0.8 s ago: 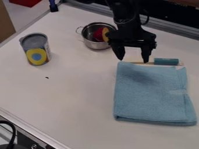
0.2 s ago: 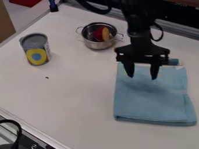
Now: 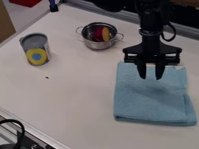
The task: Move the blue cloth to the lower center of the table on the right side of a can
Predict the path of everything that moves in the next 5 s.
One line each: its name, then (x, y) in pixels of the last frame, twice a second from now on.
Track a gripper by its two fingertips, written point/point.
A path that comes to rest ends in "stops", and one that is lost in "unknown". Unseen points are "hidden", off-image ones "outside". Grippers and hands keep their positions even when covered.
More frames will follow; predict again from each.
blue cloth: (153, 94) (153, 94) (151, 95) (150, 95) (145, 97) (134, 100) (124, 104) (96, 100) (70, 100) (62, 102) (61, 102)
robot gripper: (143, 79)/(158, 80) (162, 90)/(167, 91) (157, 93)/(162, 93) (153, 95)/(157, 95) (146, 98)/(150, 98) (136, 102)/(140, 102) (125, 106)/(129, 106) (97, 101)/(100, 101) (70, 100)/(74, 101) (60, 96)/(69, 97) (56, 84)/(73, 86)

